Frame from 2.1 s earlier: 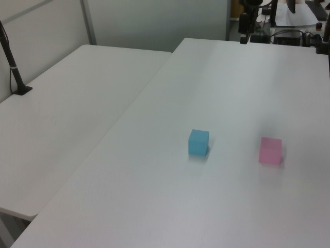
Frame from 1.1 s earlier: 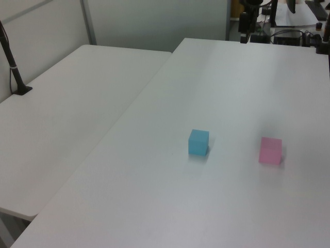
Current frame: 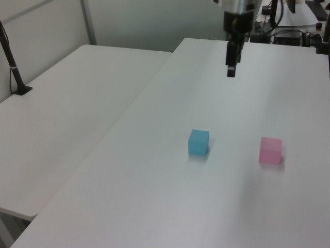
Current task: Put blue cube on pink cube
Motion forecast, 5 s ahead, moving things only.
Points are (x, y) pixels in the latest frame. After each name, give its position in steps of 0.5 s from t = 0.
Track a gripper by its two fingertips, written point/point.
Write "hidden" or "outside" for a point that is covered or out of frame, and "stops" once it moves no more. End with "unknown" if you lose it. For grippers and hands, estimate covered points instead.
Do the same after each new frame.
blue cube: (199, 143) (199, 143) (199, 143) (199, 143) (199, 143) (198, 142) (198, 140) (201, 102) (201, 85) (233, 83) (263, 92)
gripper: (236, 64)/(231, 77) (209, 83)/(202, 96) (200, 106)/(193, 122) (203, 120)/(196, 136) (204, 128)/(198, 144) (204, 136)/(199, 150) (202, 138)/(199, 148) (205, 100)/(202, 109) (206, 83)/(202, 92) (232, 80)/(229, 89) (269, 89)/(269, 99)

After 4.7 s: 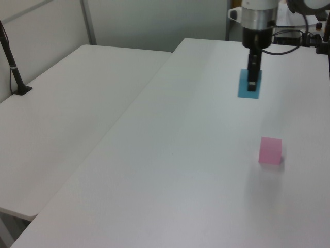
blue cube: (250, 84) (272, 99) (273, 118) (273, 128) (272, 133) (272, 136) stops
gripper: (252, 81)/(250, 91) (274, 97)/(274, 107) (276, 117)/(275, 127) (277, 124)/(275, 134) (275, 130)/(273, 141) (275, 133)/(274, 143) (276, 128)/(274, 144) (275, 113)/(273, 129) (277, 77)/(274, 92) (263, 46)/(259, 56) (240, 48)/(233, 57)

